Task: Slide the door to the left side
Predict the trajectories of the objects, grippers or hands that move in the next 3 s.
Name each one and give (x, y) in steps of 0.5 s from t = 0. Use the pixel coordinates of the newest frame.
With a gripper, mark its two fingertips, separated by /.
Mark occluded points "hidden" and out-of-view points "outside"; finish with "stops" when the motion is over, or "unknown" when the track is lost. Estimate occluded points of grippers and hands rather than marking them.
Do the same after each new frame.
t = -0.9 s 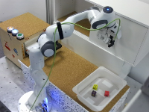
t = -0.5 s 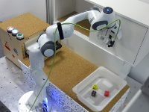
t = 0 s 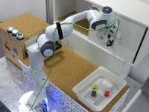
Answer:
white sliding cabinet door: (114, 34) (106, 30) (98, 26) (90, 22) (82, 18) (77, 15) (75, 14)
gripper: (111, 36)/(109, 34) (103, 32)/(101, 31) (94, 27)/(92, 26) (86, 24)/(84, 23) (77, 20)/(75, 19) (72, 17)/(70, 16) (67, 18)/(63, 16)

